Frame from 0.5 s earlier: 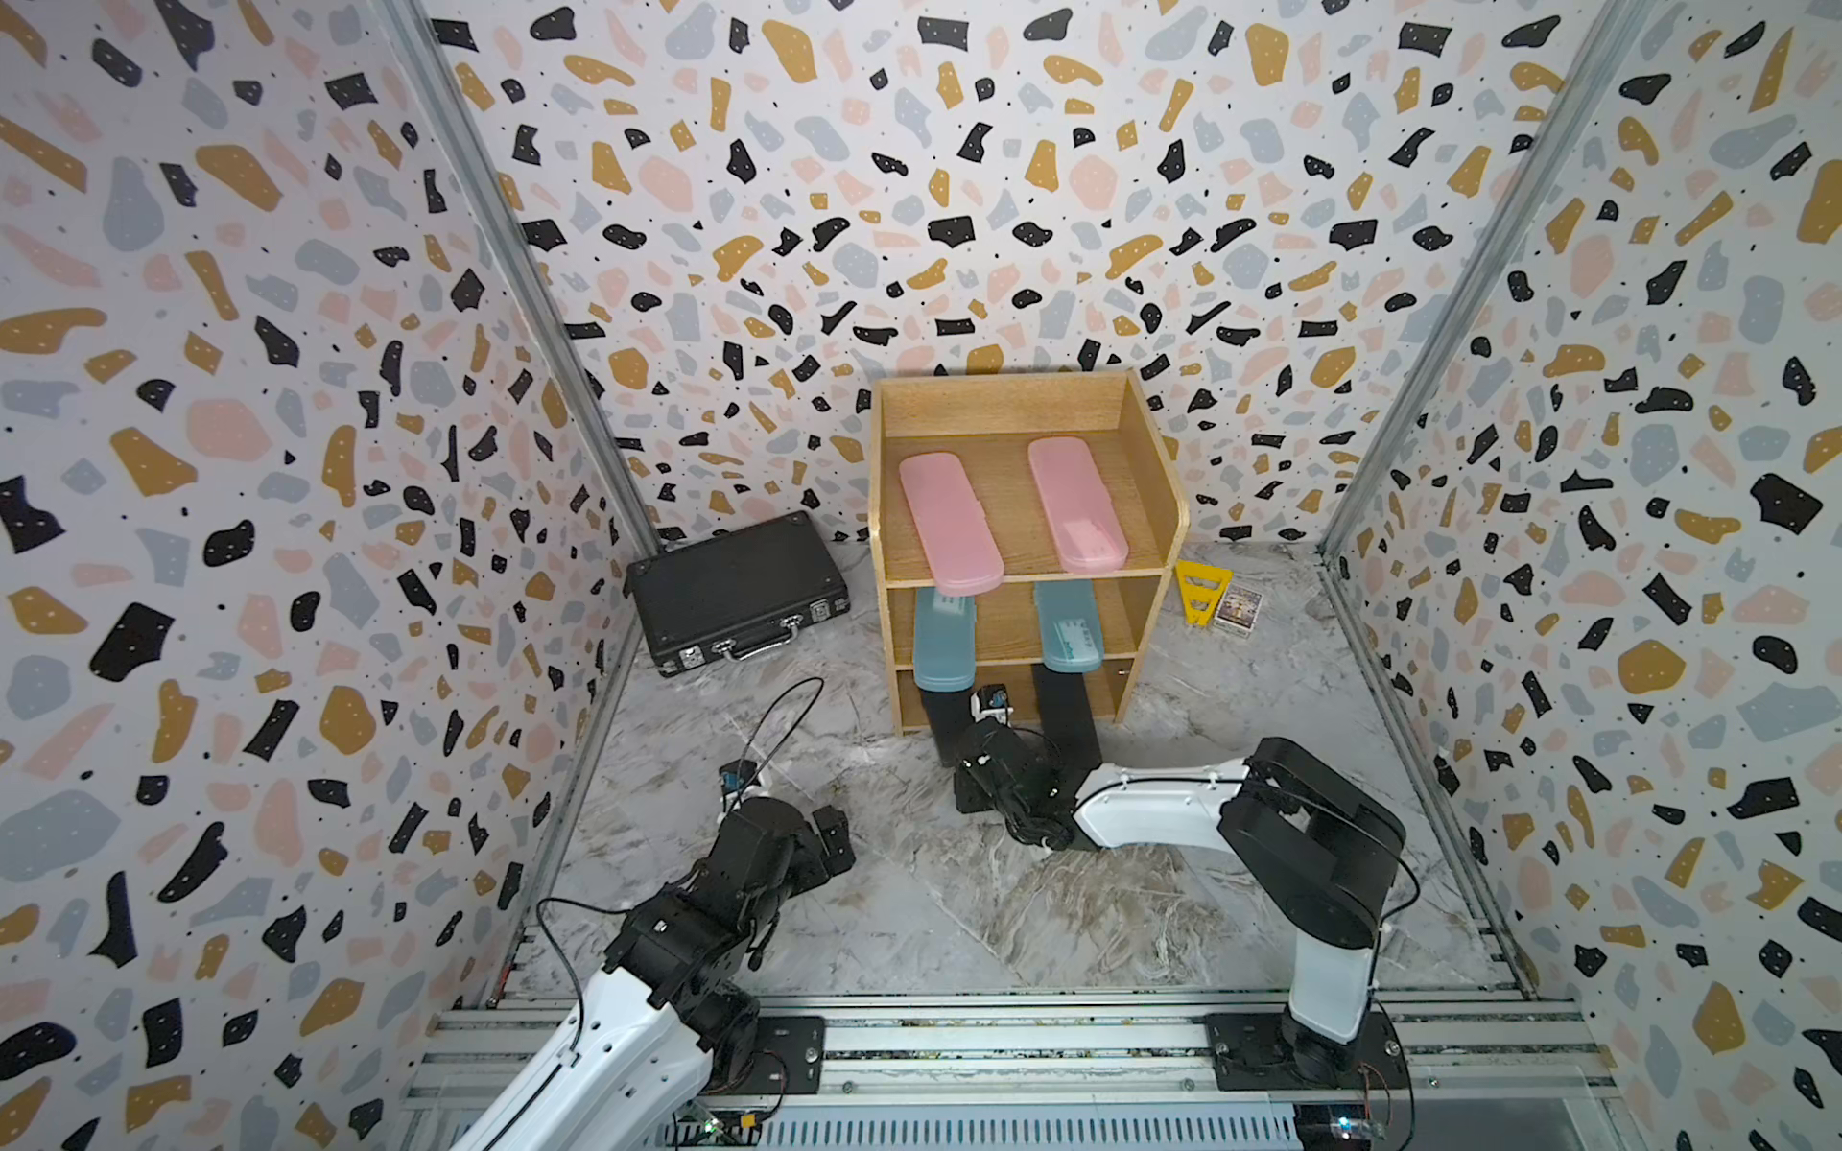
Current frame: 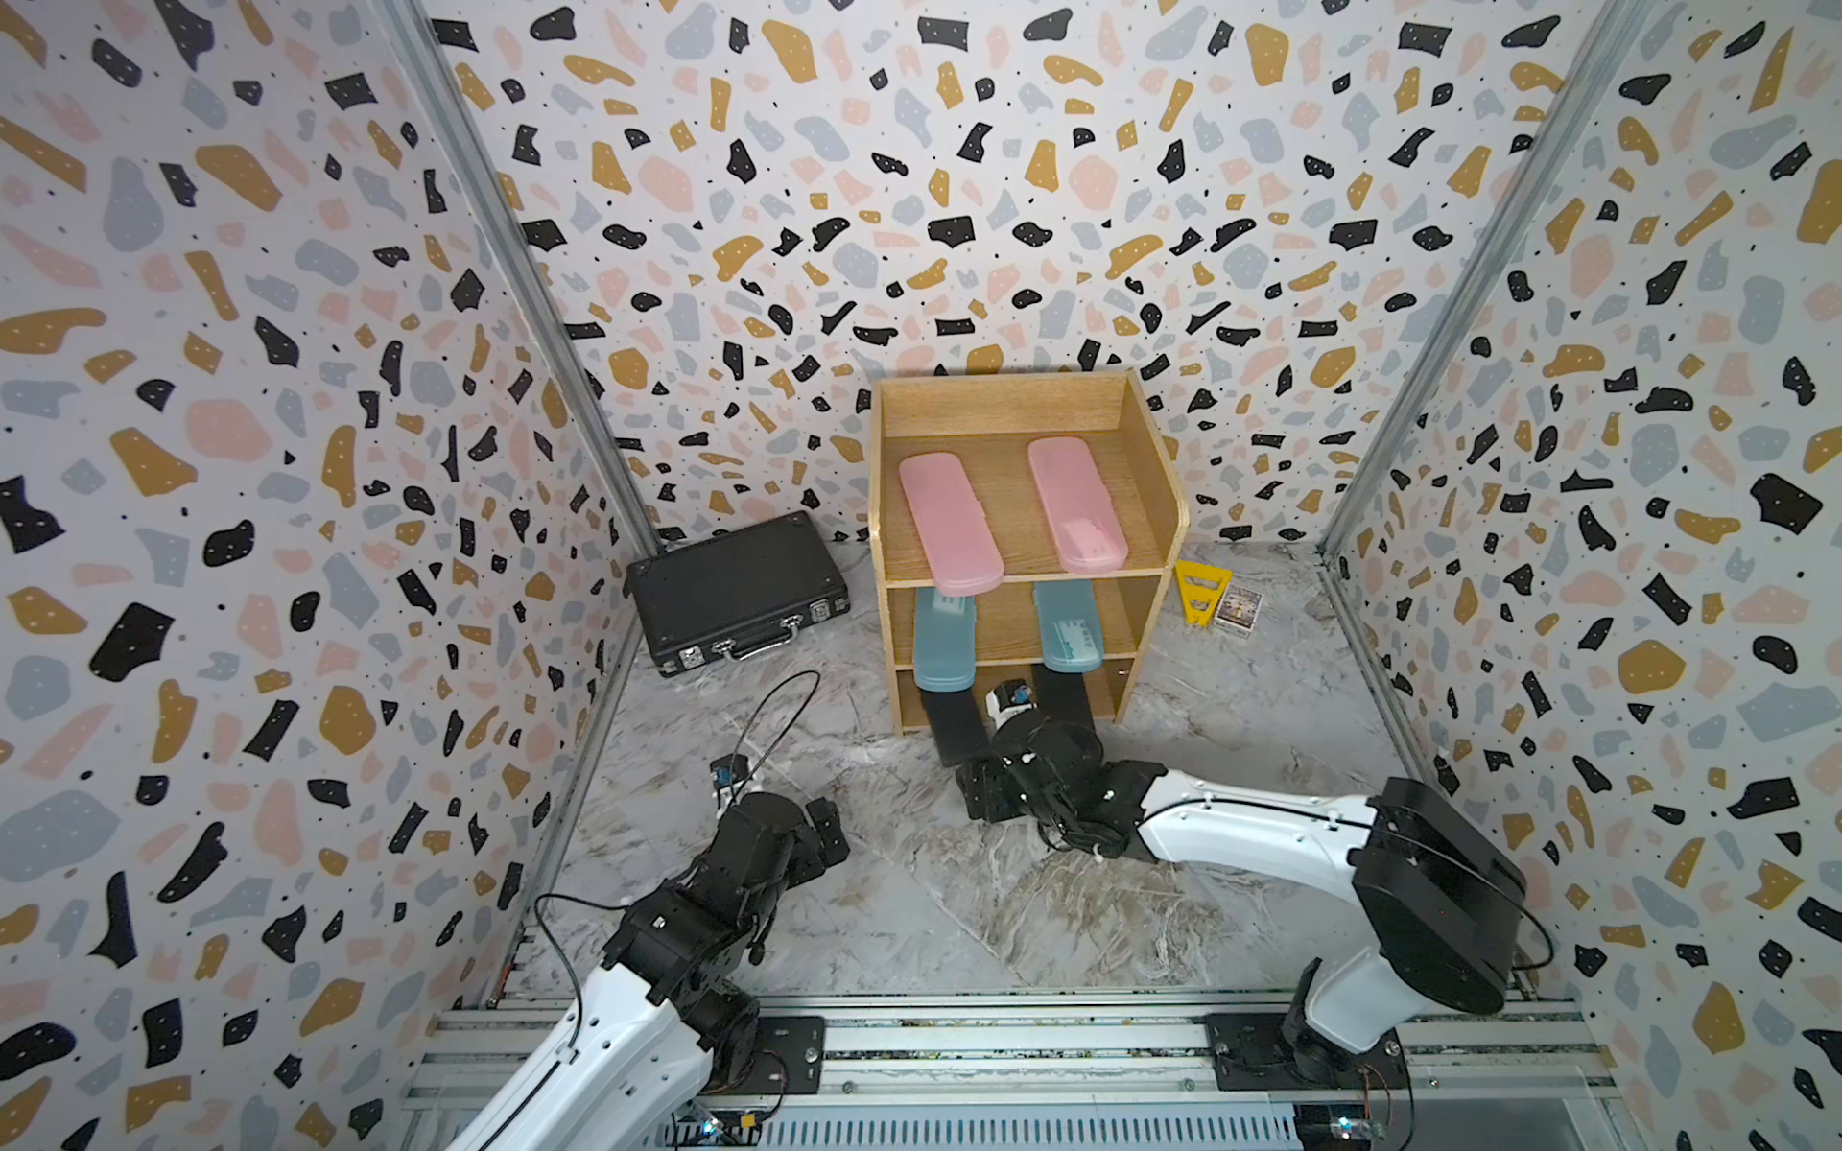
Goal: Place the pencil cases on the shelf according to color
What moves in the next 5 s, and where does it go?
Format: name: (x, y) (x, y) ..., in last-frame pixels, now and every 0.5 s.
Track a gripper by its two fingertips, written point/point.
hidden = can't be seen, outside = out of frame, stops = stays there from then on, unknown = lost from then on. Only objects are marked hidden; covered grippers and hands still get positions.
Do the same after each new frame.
robot's left gripper: (765, 840)/(834, 808) (726, 795)/(804, 767) (699, 749)/(778, 733) (723, 737)/(795, 734) (728, 718)/(800, 715) (729, 718)/(801, 715) (729, 718)/(801, 715) (682, 692)/(761, 669) (674, 754)/(750, 728) (679, 751)/(753, 726) (679, 740)/(753, 716)
robot's right gripper: (960, 778)/(1008, 761) (1131, 793)/(1211, 773) (1263, 742)/(1350, 747) (1252, 737)/(1329, 739) (1235, 720)/(1309, 720) (1230, 716)/(1304, 715) (1230, 715)/(1304, 714) (1259, 679)/(1300, 684) (1142, 817)/(1172, 816) (1087, 785)/(1115, 787) (1067, 754)/(1093, 758)

